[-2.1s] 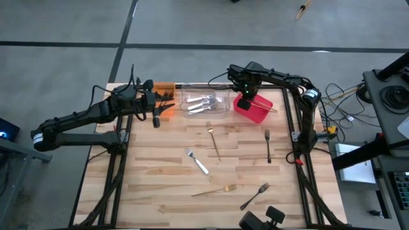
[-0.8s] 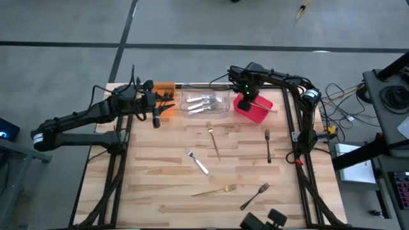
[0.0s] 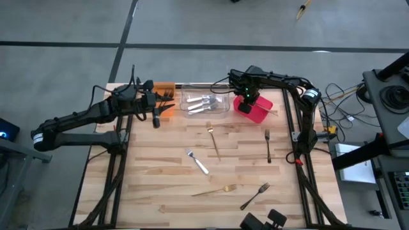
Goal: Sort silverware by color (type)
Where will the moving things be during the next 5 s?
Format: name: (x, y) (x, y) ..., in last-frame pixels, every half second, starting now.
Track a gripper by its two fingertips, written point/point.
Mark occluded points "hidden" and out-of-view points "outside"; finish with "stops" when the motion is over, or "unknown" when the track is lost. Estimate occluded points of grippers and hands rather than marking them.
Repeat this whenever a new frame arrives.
robot's left gripper: (174, 100)/(175, 104) (174, 100)/(175, 104) (174, 100)/(175, 104) (174, 100)/(175, 104) (173, 102)/(174, 106) (174, 110)/(175, 113) (177, 113)/(179, 115) stops
robot's right gripper: (252, 104)/(252, 103) (251, 103)/(251, 103) (250, 103)/(251, 103) (249, 104)/(251, 101) (245, 98)/(247, 96) (230, 97)/(230, 96) (230, 119)/(230, 118) (246, 129)/(247, 127) (254, 137)/(259, 133) (269, 146)/(275, 143) (264, 146)/(270, 143)

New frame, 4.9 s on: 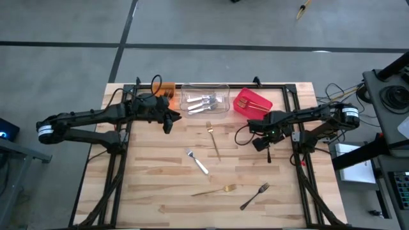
black fork: (268, 146) (267, 146) (266, 146) (240, 128) (214, 111) (210, 103) (208, 103) (208, 103) (208, 104) (207, 108) (197, 112)
robot's left gripper: (180, 115)/(181, 117) (180, 115)/(181, 117) (181, 114)/(182, 116) (184, 109)/(185, 111) (193, 107)/(194, 110) (201, 103)/(203, 109) (204, 99)/(207, 106) (212, 96)/(214, 102) (212, 96)/(212, 97) (210, 98)/(210, 98) (201, 107)/(201, 107)
robot's right gripper: (267, 146)/(274, 143) (264, 146)/(268, 144) (264, 145)/(264, 144) (239, 134)/(239, 134) (214, 109)/(214, 109) (210, 102)/(210, 102) (208, 102)/(208, 102) (208, 102)/(208, 102) (208, 102)/(208, 102) (207, 103)/(210, 99) (205, 128)/(204, 120)

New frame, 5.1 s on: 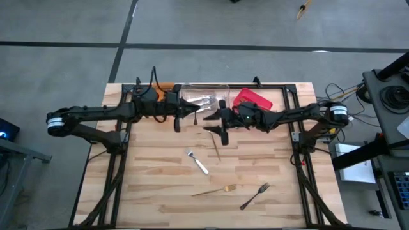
black fork: (196, 113) (197, 114) (197, 114) (197, 114) (197, 118) (208, 133) (216, 149) stops
robot's left gripper: (200, 107)/(200, 107) (202, 106)/(202, 106) (201, 106)/(201, 106) (201, 104)/(201, 105) (198, 94)/(200, 101) (190, 97)/(193, 105) (194, 114)/(196, 121) (207, 130)/(207, 138) (213, 138)/(212, 145) (216, 145)/(215, 151) (215, 147)/(214, 152)
robot's right gripper: (203, 127)/(203, 120) (197, 125)/(197, 118) (191, 122)/(191, 118) (192, 117)/(192, 117) (193, 114)/(193, 114) (194, 115)/(194, 115) (203, 116)/(203, 116) (219, 122)/(219, 122) (224, 125)/(224, 125) stops

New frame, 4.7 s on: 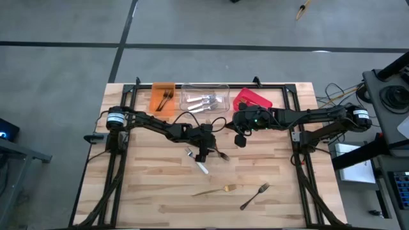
black fork: (216, 149) (216, 149) (215, 151) (216, 151) (212, 148) (201, 137) (177, 109) (160, 91) (159, 95) stops
robot's left gripper: (215, 145)/(214, 151) (215, 147)/(214, 153) (215, 149)/(214, 152) (214, 151)/(214, 151) (211, 148)/(211, 148) (200, 140)/(200, 140) (173, 107)/(173, 107) (157, 93)/(157, 93) (160, 97)/(160, 97) (160, 101)/(160, 101) (159, 101)/(159, 101)
robot's right gripper: (225, 126)/(225, 126) (225, 126)/(225, 126) (224, 126)/(224, 126) (224, 126)/(224, 126) (224, 126)/(224, 126) (222, 124)/(222, 124) (219, 118)/(219, 118) (222, 108)/(222, 108) (227, 93)/(227, 93) stops

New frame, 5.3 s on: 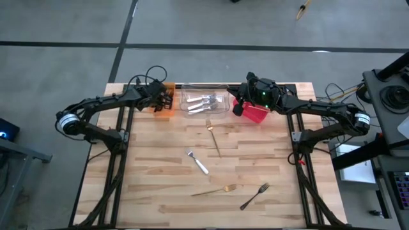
robot's left gripper: (160, 100)/(160, 100) (160, 99)/(160, 99) (161, 98)/(161, 98) (161, 98)/(161, 98) (160, 98)/(161, 98) (160, 97)/(161, 98) (172, 99)/(173, 100) (196, 107)/(196, 108) (190, 97)/(190, 98) (187, 98)/(187, 99) (187, 99)/(187, 100)
robot's right gripper: (227, 89)/(227, 89) (227, 89)/(227, 89) (227, 89)/(227, 89) (227, 89)/(227, 89) (227, 89)/(227, 89) (227, 89)/(227, 89) (226, 90)/(226, 90) (220, 110)/(220, 110) (216, 118)/(216, 118) (210, 118)/(210, 118) (212, 134)/(212, 134)

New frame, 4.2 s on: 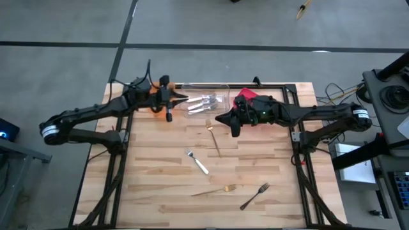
robot's left gripper: (188, 97)/(188, 98) (187, 99)/(187, 100) (187, 99)/(187, 100) (187, 99)/(187, 100) (187, 100)/(187, 101) (184, 105)/(184, 106) (178, 104)/(178, 105) stops
robot's right gripper: (216, 118)/(216, 118) (207, 127)/(207, 127) (218, 140)/(218, 140) (223, 161)/(223, 161) (229, 180)/(229, 180) (230, 183)/(231, 183) (247, 196)/(247, 196) (247, 186)/(247, 186) (236, 185)/(236, 184) (227, 188)/(228, 177) (225, 192)/(223, 181)

